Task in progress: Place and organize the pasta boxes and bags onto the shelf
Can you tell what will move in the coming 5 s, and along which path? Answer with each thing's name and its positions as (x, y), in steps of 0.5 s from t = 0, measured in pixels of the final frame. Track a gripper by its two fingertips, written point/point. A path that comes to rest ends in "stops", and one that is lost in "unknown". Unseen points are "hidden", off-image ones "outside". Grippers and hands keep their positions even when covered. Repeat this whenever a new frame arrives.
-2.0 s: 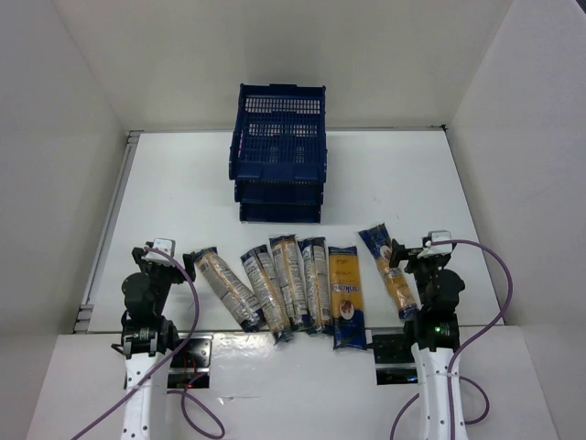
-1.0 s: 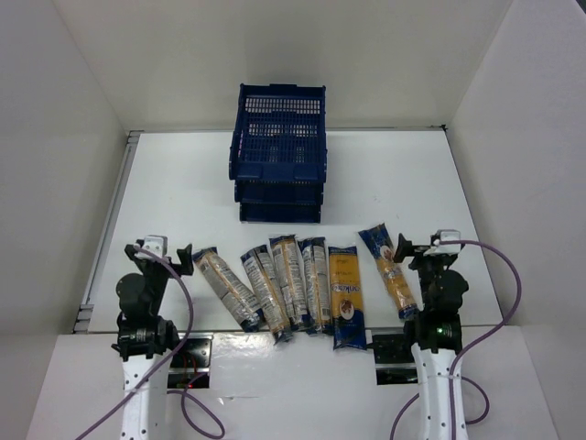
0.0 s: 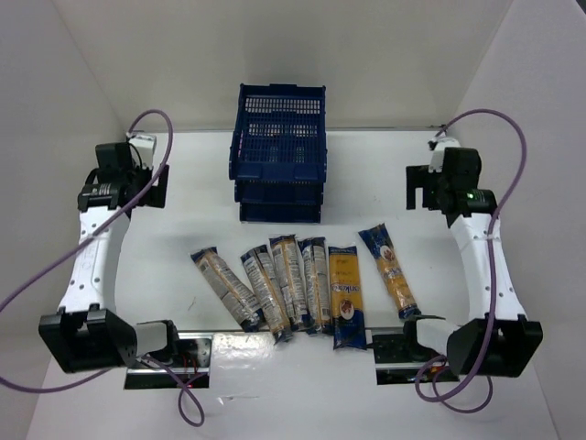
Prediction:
yellow and blue spaghetti bag: (389, 272) (389, 272) (389, 272) (389, 272) (391, 272) (390, 253) (390, 228) (389, 203) stops
robot's left gripper: (123, 191)/(158, 196) (130, 218)/(165, 222) (136, 219)/(171, 222) (132, 215)/(167, 218) stops
robot's right gripper: (410, 198)/(445, 196) (388, 234)/(419, 223) (377, 254)/(402, 237) (373, 259)/(397, 243) (375, 261)/(399, 250) (376, 252)/(387, 248) (379, 205)/(390, 202) (372, 186)/(391, 181) (378, 199)/(406, 193) (382, 227)/(410, 221) (381, 226)/(408, 221)

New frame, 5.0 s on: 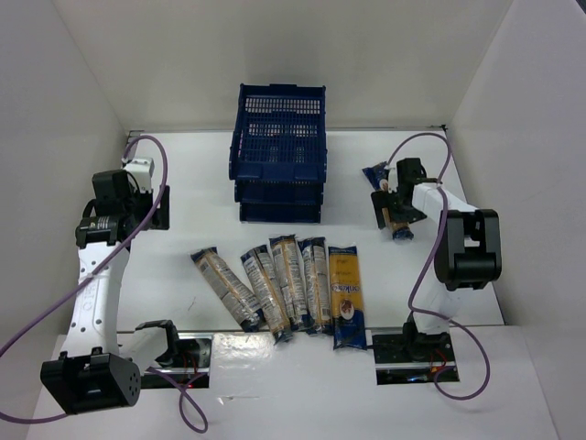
yellow and blue spaghetti bag: (389, 201) (389, 201) (389, 201) (390, 195) (391, 188) (391, 181) (383, 154) (375, 127) (346, 126) (301, 140) (302, 139)
robot's left gripper: (130, 214)/(165, 216) (130, 214)/(166, 216) (132, 214)/(167, 216) (132, 214)/(167, 216) (132, 214)/(167, 216) (133, 214)/(167, 216) (130, 215)/(165, 217) (122, 216)/(158, 216) (97, 224)/(135, 220) (88, 229)/(127, 222) (87, 229)/(126, 222)
robot's right gripper: (381, 227)/(408, 222) (380, 222)/(407, 217) (383, 219)/(409, 213) (387, 212)/(393, 211) (387, 201)/(399, 198) (390, 189)/(402, 186) (402, 151)/(416, 149) (388, 124)/(402, 121) (343, 130)/(357, 127) (298, 144)/(313, 141) (303, 131)/(318, 130)

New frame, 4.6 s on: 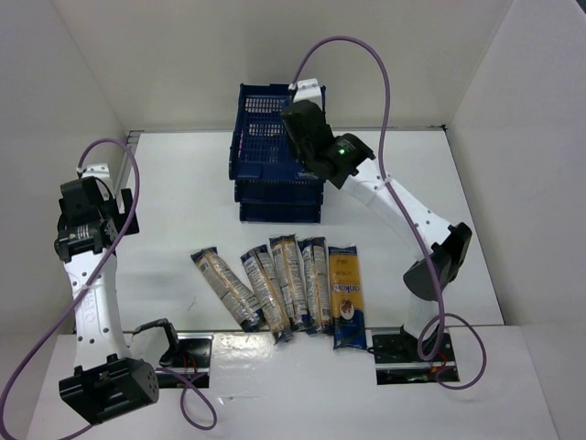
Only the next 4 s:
yellow and blue spaghetti bag: (300, 139) (302, 139) (304, 138) (314, 136) stops
robot's left gripper: (87, 229)/(126, 222) (87, 229)/(126, 222) (86, 229)/(126, 222) (86, 230)/(125, 223) (86, 230)/(126, 223) (86, 230)/(125, 223) (91, 229)/(130, 223) (116, 212)/(152, 211) (145, 212)/(177, 215)
robot's right gripper: (298, 140)/(314, 137) (302, 132)/(317, 131) (299, 145)/(313, 143) (309, 142)/(323, 141) (308, 139)/(321, 138) (299, 130)/(328, 129) (314, 106)/(350, 104) (393, 158)/(428, 154) (407, 204)/(440, 202)

